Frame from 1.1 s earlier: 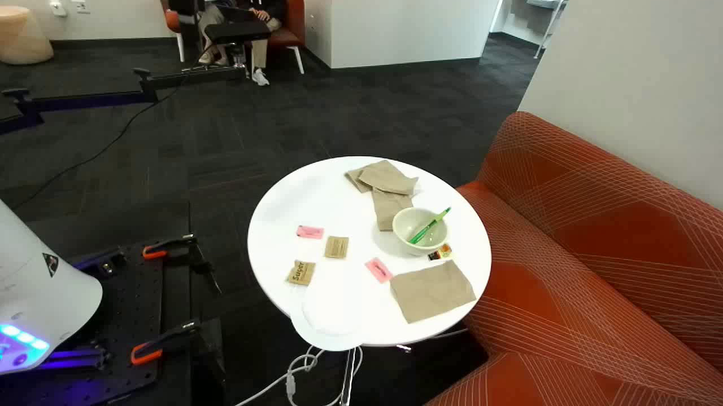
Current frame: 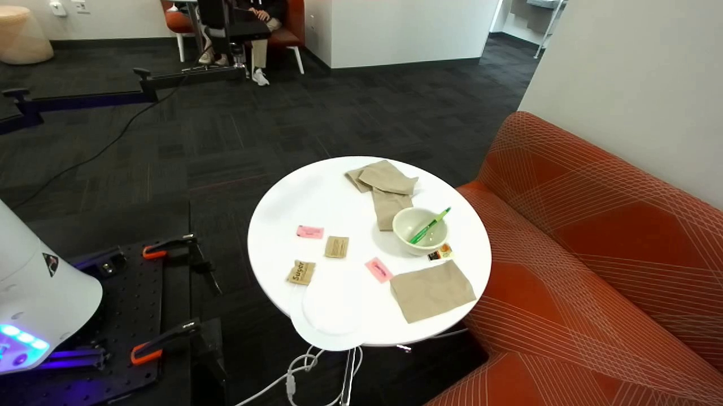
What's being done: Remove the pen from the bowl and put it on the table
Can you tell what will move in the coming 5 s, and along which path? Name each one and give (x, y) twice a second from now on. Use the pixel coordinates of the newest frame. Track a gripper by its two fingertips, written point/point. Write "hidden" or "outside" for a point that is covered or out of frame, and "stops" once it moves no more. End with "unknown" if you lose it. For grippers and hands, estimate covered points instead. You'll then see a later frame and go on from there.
gripper: (227, 51)/(231, 23) (288, 91)/(288, 63) (325, 141)/(317, 115) (343, 156)/(331, 130) (353, 157)/(341, 129) (375, 176)/(363, 147) (385, 197)/(367, 170) (399, 215)/(379, 189) (413, 236)/(392, 210) (429, 241)/(408, 216) (435, 235)/(417, 216)

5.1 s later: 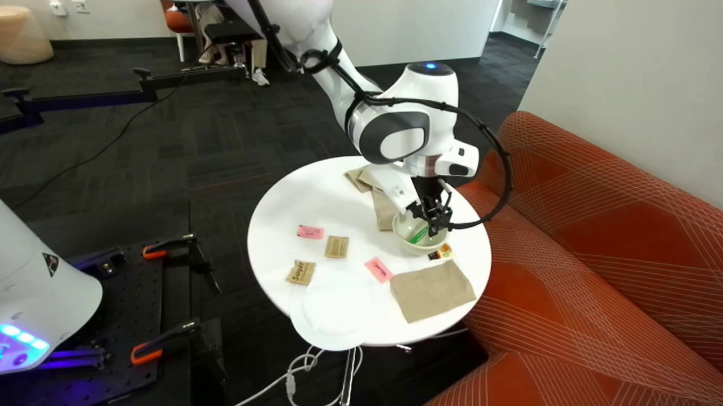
green pen: (430, 226) (430, 226) (429, 225) (430, 224) (432, 221) (432, 192) (431, 159) (373, 139) (313, 128) (295, 159) (301, 182)
gripper: (435, 234)/(419, 217) (432, 234)/(417, 217) (425, 234)/(415, 223) (422, 232)/(419, 229) (426, 230)/(424, 227) (445, 210)/(442, 207) (433, 169)/(431, 166) (365, 129)/(363, 126) (305, 135)/(303, 132) (286, 165)/(285, 162) (293, 188)/(292, 185)

